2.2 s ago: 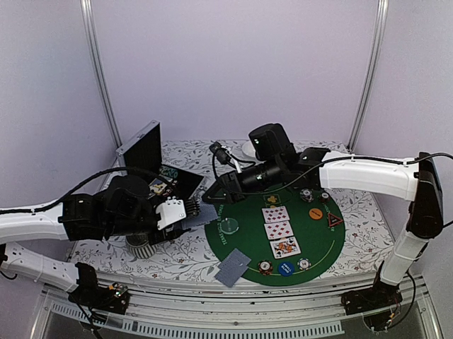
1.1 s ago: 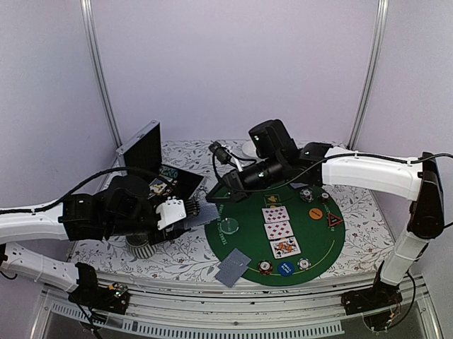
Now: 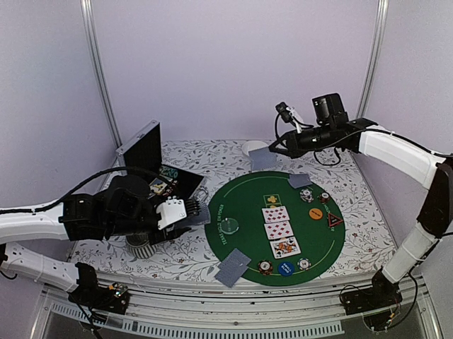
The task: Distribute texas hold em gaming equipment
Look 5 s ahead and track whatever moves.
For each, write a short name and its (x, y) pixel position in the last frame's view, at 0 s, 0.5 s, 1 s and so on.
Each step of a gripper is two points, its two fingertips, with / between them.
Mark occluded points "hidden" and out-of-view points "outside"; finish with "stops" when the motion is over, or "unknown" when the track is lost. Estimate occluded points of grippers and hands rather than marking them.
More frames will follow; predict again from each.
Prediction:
blue-backed playing card: (263, 159) (267, 180) (270, 193) (271, 198) (272, 200) stops
robot's right gripper: (271, 148)/(271, 148) (269, 184)/(269, 184) (275, 183)/(275, 183) (276, 188)/(276, 188) (276, 190)/(276, 190) (278, 193)/(278, 193) (279, 192)/(279, 192) (278, 194)/(281, 192) (272, 180)/(285, 170) (205, 186)/(214, 170) (189, 203)/(202, 194)

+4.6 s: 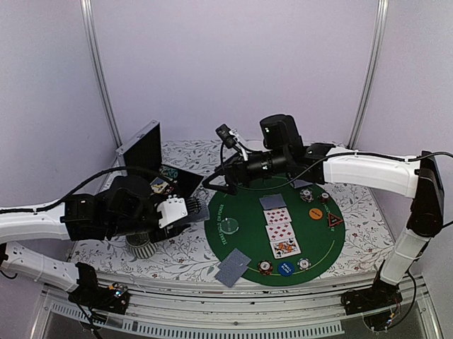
blue-backed playing card: (193, 211) (195, 210) (197, 209) (200, 207) (202, 205) (206, 199) (235, 166) (271, 163) (266, 182) (267, 184) (268, 186)
robot's right gripper: (203, 185)/(214, 173) (189, 205)/(202, 197) (196, 204)/(209, 196) (200, 199)/(206, 195) (203, 199)/(208, 196) (209, 193)/(209, 193) (247, 145)/(247, 145) (277, 162)/(277, 162) (271, 176)/(271, 176) (273, 184)/(273, 184) (274, 183)/(274, 183)

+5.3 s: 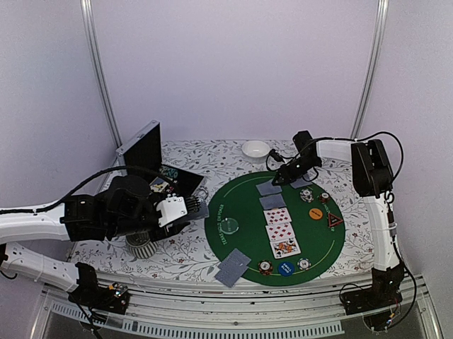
deck of blue-backed cards: (192, 213) (192, 213) (198, 217) (203, 224) (200, 228) (193, 226) stops
robot's left gripper: (183, 204)/(189, 222) (183, 204)/(189, 222) (185, 207)/(190, 224) (197, 219)/(202, 233) (188, 227)/(195, 238) (188, 221)/(199, 238) (187, 224)/(201, 249) (159, 155)/(185, 172) (73, 167)/(97, 157) (76, 188)/(98, 176) (87, 183)/(110, 175)
robot's right gripper: (274, 184)/(275, 183) (272, 184)/(276, 182) (268, 161)/(284, 154) (272, 135)/(292, 126) (274, 146)/(293, 137) (274, 146)/(294, 138) (276, 142)/(295, 133) (325, 131)/(345, 125) (351, 161)/(371, 163) (347, 181)/(368, 181) (341, 179)/(362, 176)

